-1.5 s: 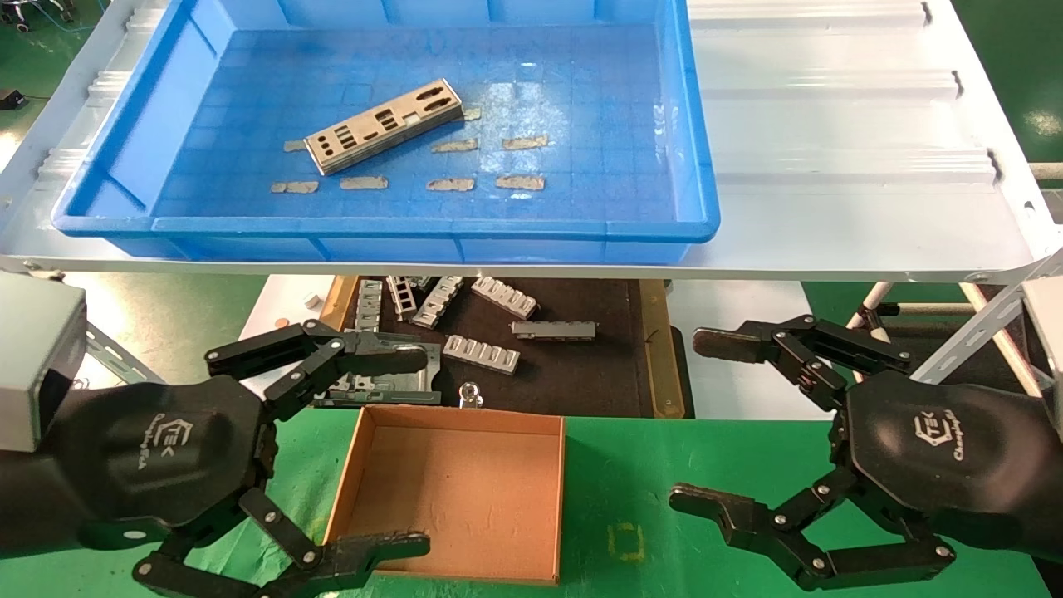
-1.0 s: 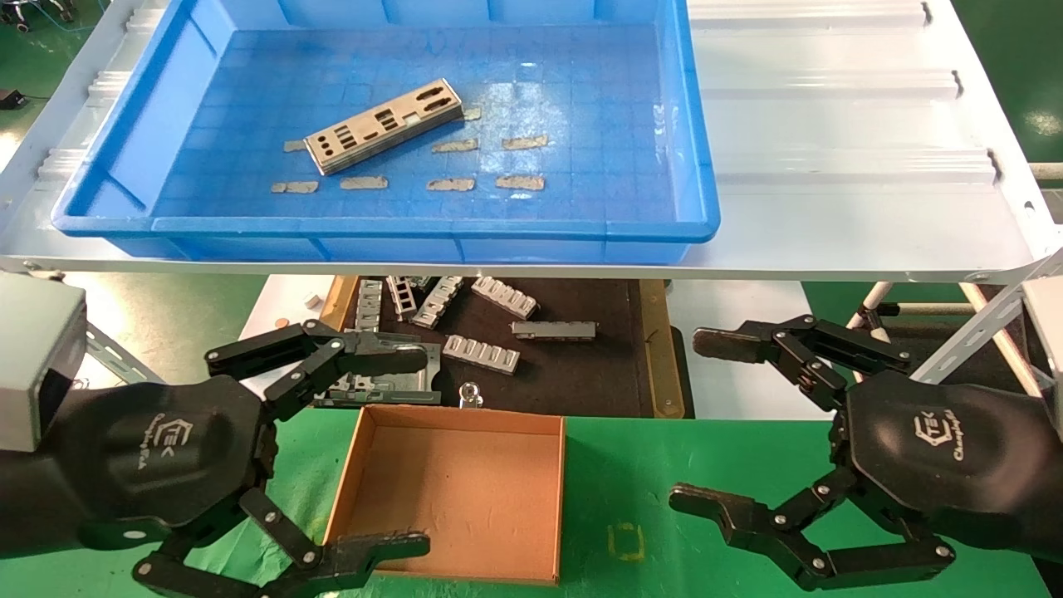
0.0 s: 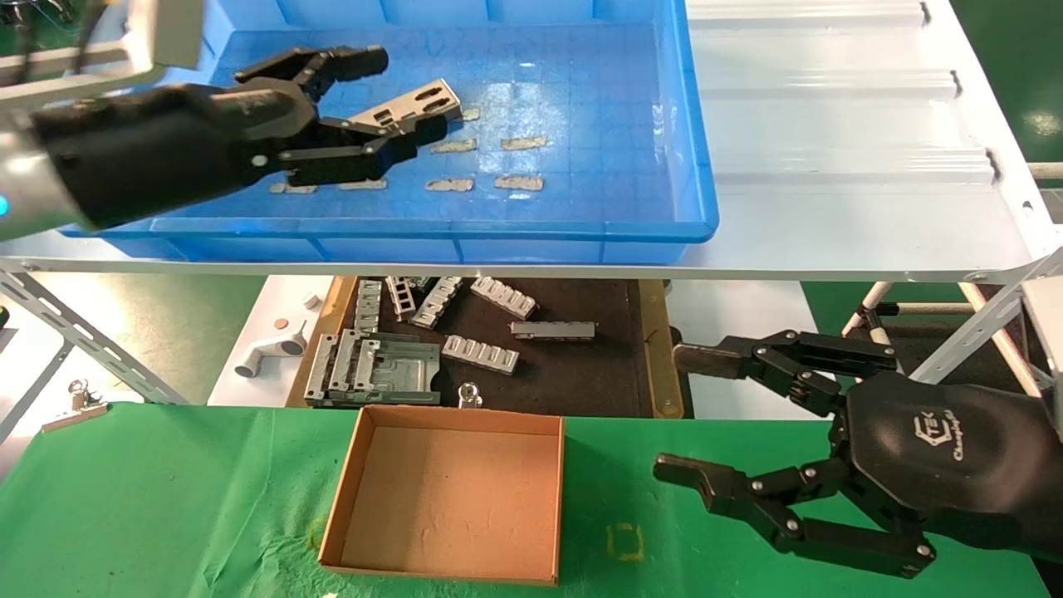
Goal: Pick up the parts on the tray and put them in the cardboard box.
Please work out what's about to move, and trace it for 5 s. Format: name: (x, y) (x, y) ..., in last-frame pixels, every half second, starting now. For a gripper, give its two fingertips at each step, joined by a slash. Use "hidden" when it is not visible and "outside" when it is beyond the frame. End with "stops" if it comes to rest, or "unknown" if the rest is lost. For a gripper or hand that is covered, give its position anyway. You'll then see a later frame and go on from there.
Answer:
silver I/O shield plate: (384, 123) (384, 123) (384, 123) (384, 123) (375, 119) (363, 113) (355, 111) stops
stack of silver I/O shield plates: (385, 130) (385, 130) (385, 130) (385, 130) (376, 126) (364, 120) (356, 118) stops
left gripper: (387, 60)/(445, 126) (385, 61)/(444, 122) (382, 61)/(444, 119) (378, 64)/(440, 117) (370, 63)/(431, 108) (376, 64)/(420, 97) (381, 66)/(413, 91) (378, 65)/(413, 93) (366, 61)/(414, 97) (352, 54)/(409, 96) (357, 53)/(405, 87)
right gripper: (674, 357)/(654, 467) (666, 377)/(654, 442) (658, 396)/(654, 417) stops

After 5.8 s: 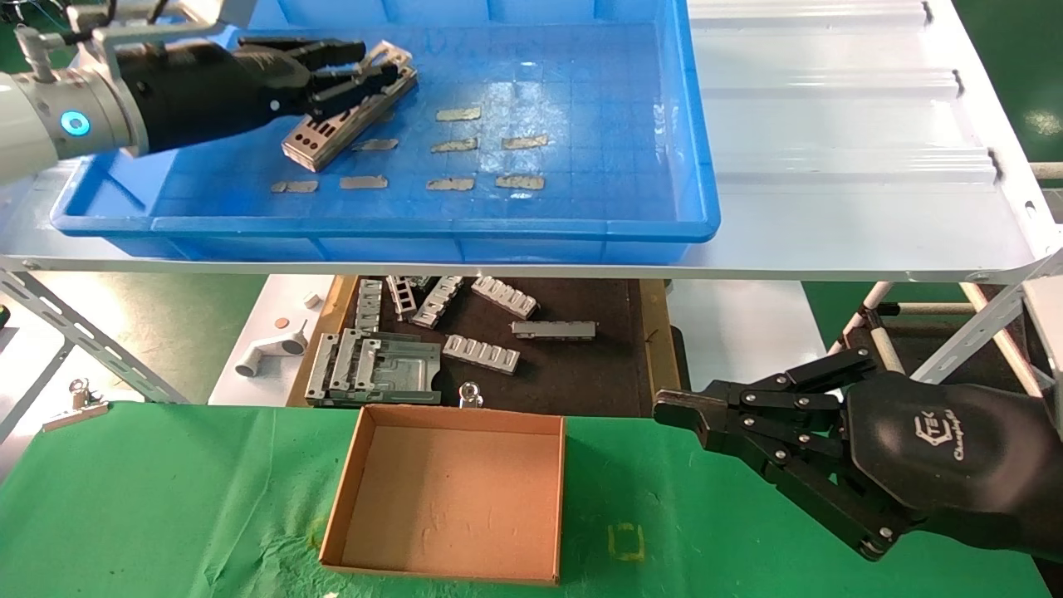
silver I/O shield plate: (347, 100) (357, 71) (360, 131) (372, 425) (400, 443) (427, 461) (455, 478) stops
left gripper: (365, 50)/(399, 73) (384, 13)/(415, 45) (414, 61)/(427, 123) (427, 385)/(428, 460) (452, 406)/(453, 471) (478, 426)/(478, 482) (503, 447)/(503, 493) (503, 412)/(502, 491) (497, 374)/(514, 482) (488, 352)/(506, 469) (459, 348)/(472, 492)
right gripper: (656, 400)/(654, 412) (656, 400)/(654, 412) (656, 400)/(654, 412) (656, 400)/(654, 412) (656, 400)/(654, 412) (656, 400)/(654, 412) (656, 400)/(654, 412) (657, 400)/(656, 412) (659, 388)/(652, 425) (671, 363)/(654, 458) (686, 349)/(664, 482)

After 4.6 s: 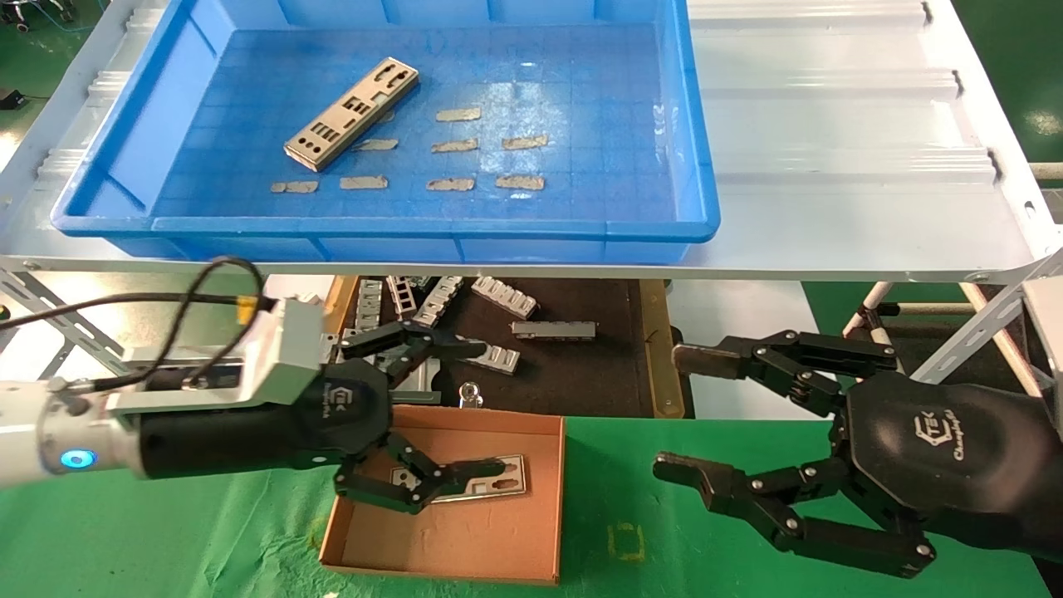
left gripper: (487, 349)/(503, 467) (452, 348)/(464, 499) (426, 360)/(430, 548) (424, 362)/(425, 554) (426, 359)/(428, 548) stops
right gripper: (674, 357)/(654, 465) (689, 346)/(666, 486) (695, 341)/(671, 496) stops

